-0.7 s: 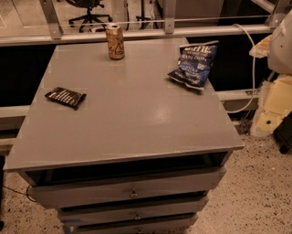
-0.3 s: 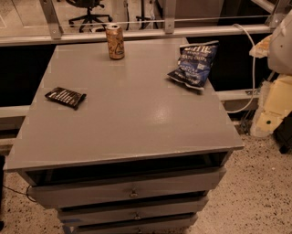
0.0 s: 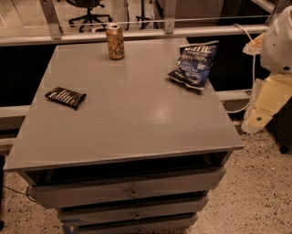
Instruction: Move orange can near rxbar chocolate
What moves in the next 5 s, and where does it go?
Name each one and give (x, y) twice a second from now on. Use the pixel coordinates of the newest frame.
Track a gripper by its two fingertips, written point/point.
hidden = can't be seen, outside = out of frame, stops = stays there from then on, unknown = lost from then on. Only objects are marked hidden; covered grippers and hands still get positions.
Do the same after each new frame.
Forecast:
robot gripper: (246, 129)/(244, 50) (203, 109)/(212, 45) (177, 96)/(194, 41) (161, 87)/(183, 37) (145, 77)/(172, 33) (125, 62)/(153, 29) (109, 49)/(135, 24) (99, 46)/(122, 24) (98, 45)/(115, 28) (103, 43)/(111, 33) (108, 41)/(115, 32)

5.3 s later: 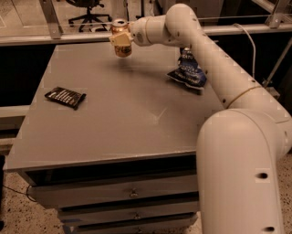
orange can: (121, 38) (117, 41) (107, 50) (99, 61) (93, 70) (93, 74) (94, 77) (95, 76) stops
robot gripper: (110, 39)/(118, 30) (105, 43)/(114, 32) (95, 53)/(104, 40) (87, 63)/(96, 49) (79, 72)/(89, 58) (80, 75)/(90, 62) (81, 79)/(91, 65) (83, 77)/(92, 64) (83, 77)/(92, 64) (84, 82)/(97, 60) (96, 87)/(115, 56)

